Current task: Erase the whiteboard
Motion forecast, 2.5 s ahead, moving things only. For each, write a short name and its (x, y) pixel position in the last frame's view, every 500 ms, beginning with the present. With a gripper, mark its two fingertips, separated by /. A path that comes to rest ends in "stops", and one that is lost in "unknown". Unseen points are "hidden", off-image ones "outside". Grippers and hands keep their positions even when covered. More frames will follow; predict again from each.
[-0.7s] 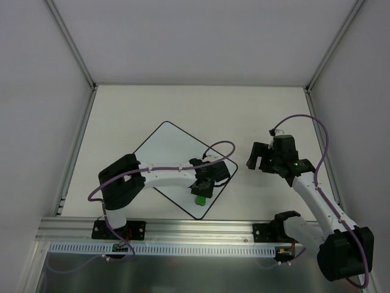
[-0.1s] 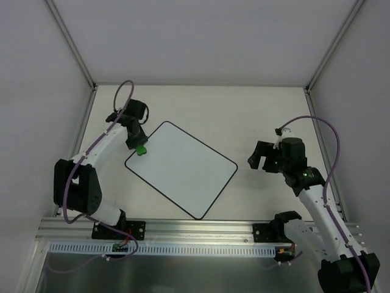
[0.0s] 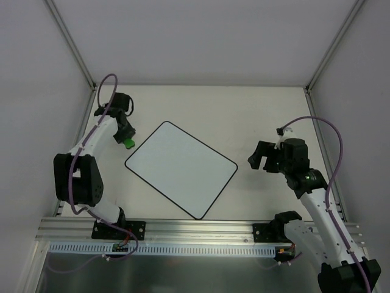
green eraser: (127, 142) (123, 142) (119, 142) stops
robot's left gripper: (125, 141)/(130, 138) (115, 144)/(120, 141) (107, 144)/(124, 134) (88, 131)/(111, 120) (78, 154)/(106, 151) (74, 167)/(103, 167)
robot's right gripper: (249, 159)/(269, 161) (250, 160)/(269, 161) (250, 160)/(270, 161) (271, 146)/(296, 146) (307, 155)/(339, 156) (312, 167)/(345, 167)

